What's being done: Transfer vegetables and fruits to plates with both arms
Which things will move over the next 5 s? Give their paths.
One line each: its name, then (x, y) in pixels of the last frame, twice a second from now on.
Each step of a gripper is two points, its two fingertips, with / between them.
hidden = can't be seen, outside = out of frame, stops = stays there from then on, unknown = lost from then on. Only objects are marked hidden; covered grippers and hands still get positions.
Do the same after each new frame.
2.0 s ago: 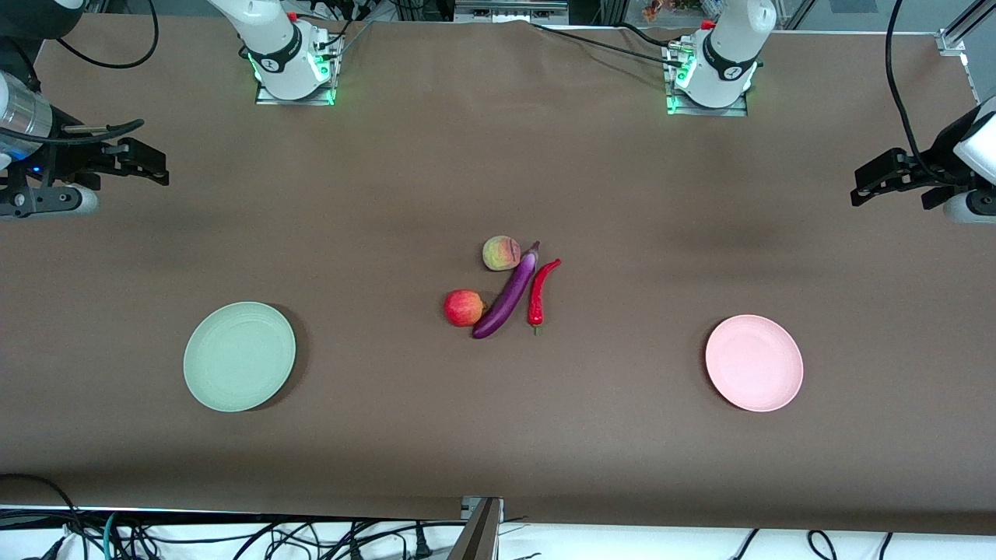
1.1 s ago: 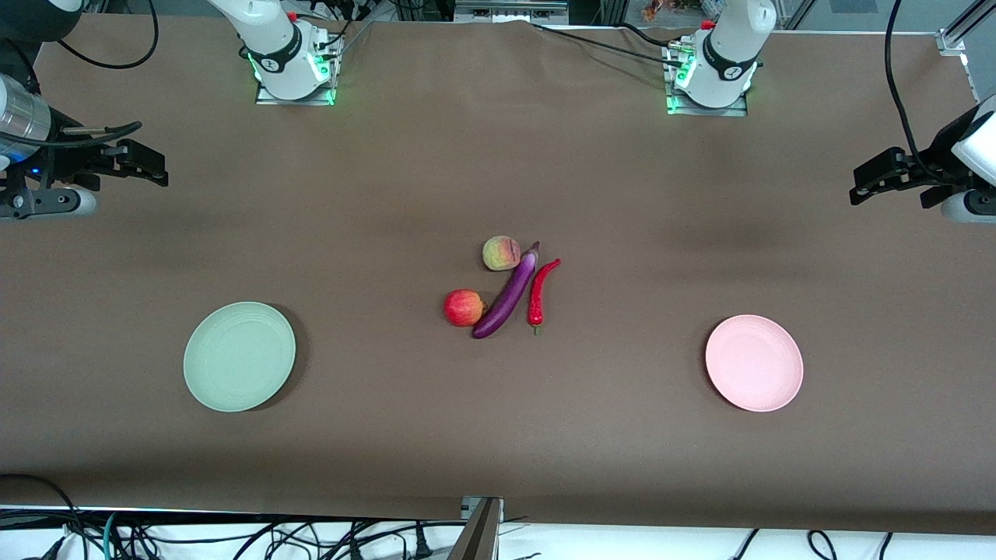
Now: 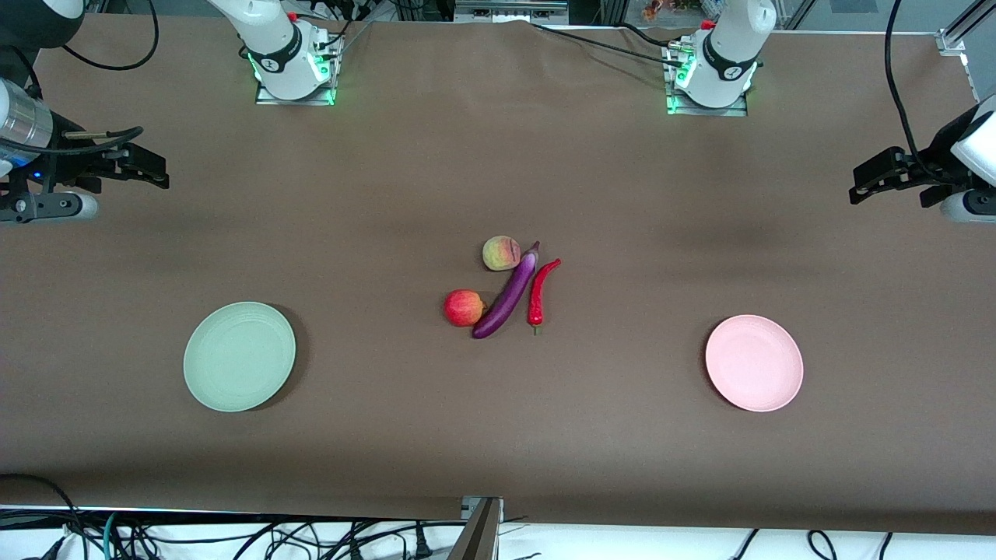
yellow-pink peach: (501, 252) (501, 252) (501, 252) (501, 252) (501, 252) (501, 252) (501, 252) (501, 252) (499, 253) (463, 263) (427, 273)
robot's left gripper: (852, 197)/(918, 200) (852, 197)/(918, 200) (853, 197)/(918, 200) (853, 197)/(918, 200) (851, 197)/(916, 200) (840, 202)/(905, 205) (803, 229)/(861, 233) (710, 237)/(762, 238) (624, 293)/(668, 293) (569, 297)/(611, 293) (576, 299)/(605, 296)
robot's right gripper: (102, 188)/(164, 184) (102, 188)/(164, 184) (125, 203)/(184, 197) (157, 224)/(212, 218) (290, 265)/(339, 266) (420, 251)/(464, 259) (474, 238)/(515, 246) (477, 239)/(516, 247) (481, 239)/(520, 247) (488, 242)/(517, 247) (477, 249)/(507, 255)

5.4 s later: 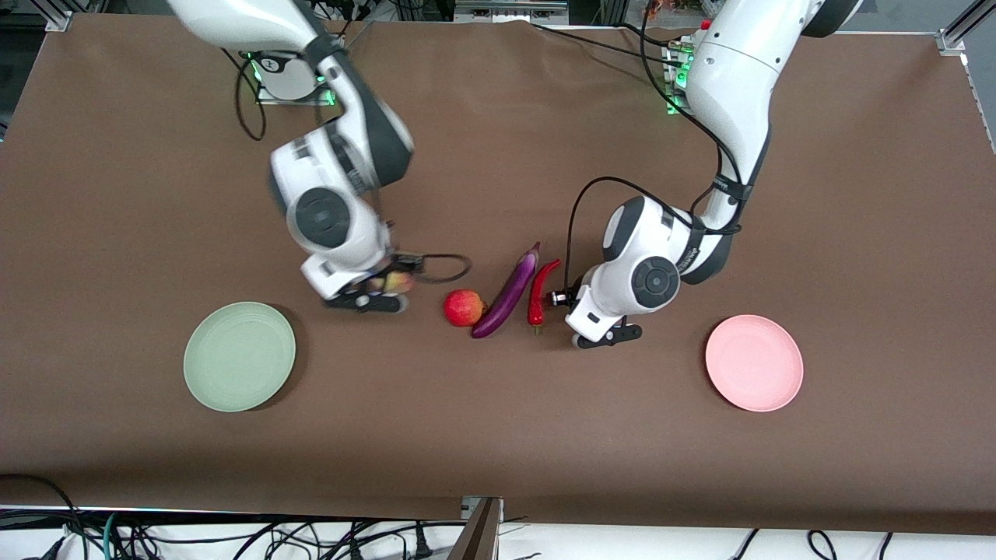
yellow-pink peach: (395, 282) (328, 311) (260, 340) (217, 359) stops
red chili pepper: (540, 292) (539, 291) (538, 289) (538, 289) (586, 304) (687, 320) (748, 344) (753, 365) stops
robot's left gripper: (554, 299)/(581, 294) (528, 290)/(553, 286) (521, 293)/(544, 289) (530, 296)/(539, 295) (562, 312)/(571, 311) (685, 321)/(695, 323) (747, 343)/(756, 346) (746, 363)/(755, 367) (745, 368)/(760, 374) (726, 354)/(768, 370) (652, 334)/(693, 340)
robot's right gripper: (378, 266)/(413, 269) (252, 307)/(286, 304) (197, 345)/(230, 338) (200, 358)/(233, 350) (193, 363)/(237, 352) (242, 350)/(286, 340) (354, 320)/(396, 317) (420, 312)/(461, 310) (443, 307)/(484, 304) stops

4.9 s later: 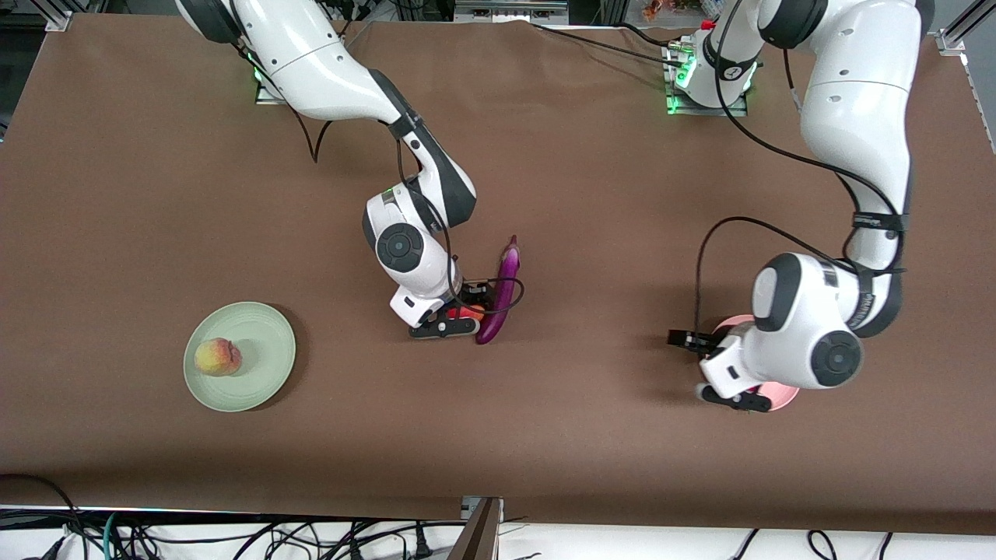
yellow-pink peach: (218, 358) (218, 358) hidden hidden hidden (201, 375) stops
red pomegranate: (464, 311) (393, 329) (314, 345) (242, 359) (254, 364) stops
purple eggplant: (501, 292) (498, 292) (498, 292) (498, 292) (506, 298) (606, 320) (681, 335) (739, 348) (742, 354) (748, 359) (754, 363)
robot's left gripper: (669, 338)/(710, 347) (544, 299)/(586, 298) (492, 288)/(532, 285) (486, 285)/(513, 284) (500, 291)/(516, 291) (609, 311)/(623, 312) (730, 336)/(743, 340) (741, 341)/(754, 347) (742, 347)/(754, 352) (747, 348)/(779, 361) (753, 339)/(791, 357)
robot's right gripper: (447, 309)/(483, 305) (374, 324)/(413, 323) (266, 349)/(307, 342) (218, 359)/(258, 349) (232, 363)/(271, 354) (217, 360)/(263, 349) (165, 307)/(217, 295) (142, 259)/(200, 253) (130, 214)/(190, 212) (87, 207)/(152, 207) (99, 195)/(163, 194)

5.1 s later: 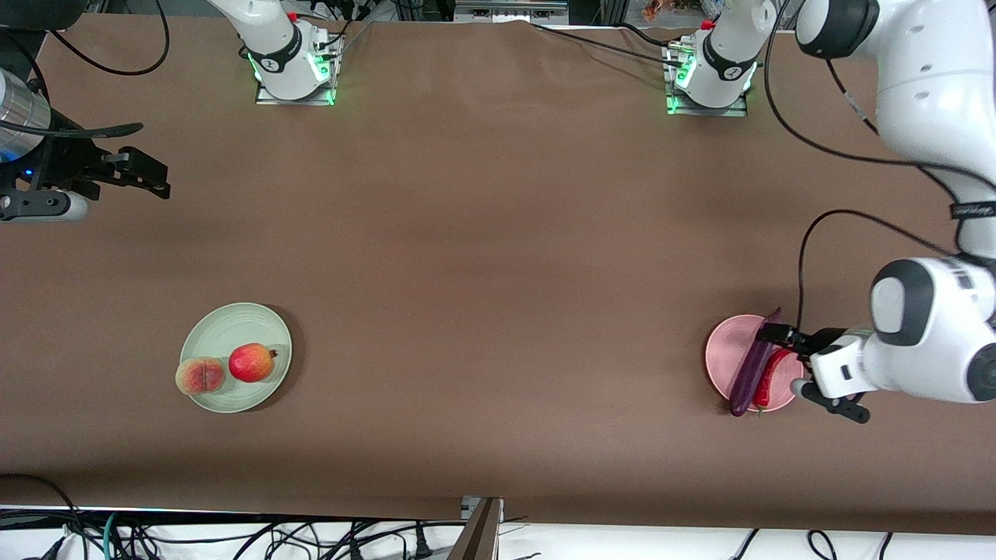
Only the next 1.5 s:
robot's left gripper: (759, 336)/(797, 354) (813, 262)/(867, 281) (811, 216)/(869, 229) (817, 212)/(875, 223)

